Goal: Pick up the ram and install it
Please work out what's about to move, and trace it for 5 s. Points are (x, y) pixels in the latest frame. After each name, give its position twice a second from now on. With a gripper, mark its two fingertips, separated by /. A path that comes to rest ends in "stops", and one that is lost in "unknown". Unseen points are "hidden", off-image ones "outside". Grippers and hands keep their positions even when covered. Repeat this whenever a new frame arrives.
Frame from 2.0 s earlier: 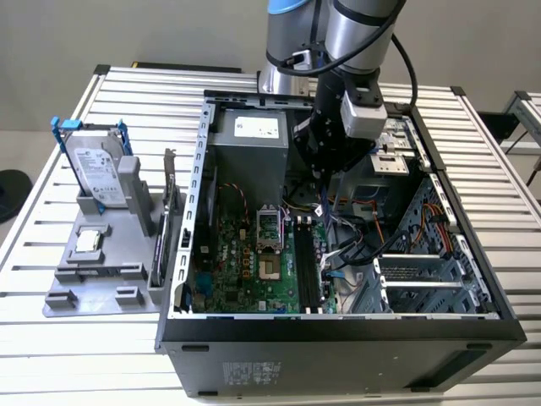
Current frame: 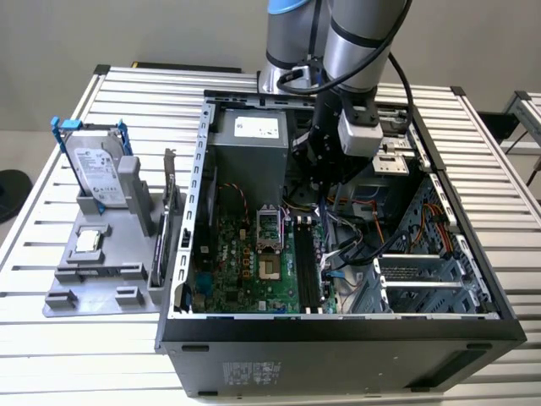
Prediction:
RAM stick: (325, 218) (324, 220) (323, 222) (323, 224) (323, 227) (323, 229) (322, 231) (322, 232) (322, 234) (322, 236) (322, 239)
black robot gripper: (320, 213)/(326, 213) (320, 215)/(326, 215) (320, 217)/(326, 217) (320, 219)/(325, 219) (319, 221)/(325, 221) (319, 224)/(325, 224) (319, 226)/(325, 226) (319, 227)/(325, 227) (319, 229)/(324, 229) (318, 231)/(324, 231) (318, 234)/(324, 234)

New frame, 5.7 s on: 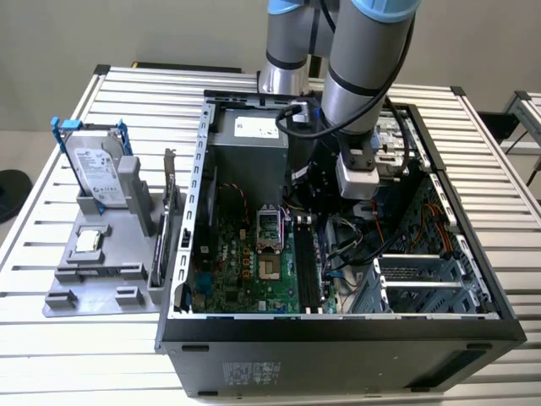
RAM stick: (321, 242) (321, 245) (321, 248) (321, 251) (320, 254) (319, 255) (318, 257) (318, 259) stops
black robot gripper: (318, 237)/(324, 237) (318, 240)/(323, 240) (318, 243)/(323, 243) (318, 246)/(323, 246) (317, 248)/(322, 248) (316, 250)/(321, 250) (316, 252)/(321, 252) (315, 254)/(320, 254) (314, 256)/(320, 256) stops

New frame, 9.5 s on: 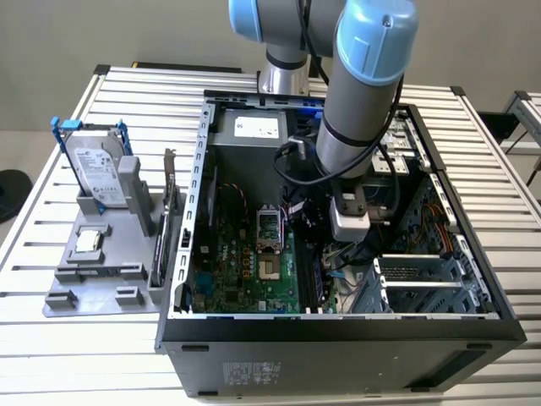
black robot gripper: (313, 261)/(318, 261) (311, 260)/(319, 260) (310, 260)/(321, 260) (309, 260)/(322, 260) (308, 260)/(323, 260) (309, 254)/(325, 254) (311, 248)/(326, 248) (314, 246)/(326, 246) stops

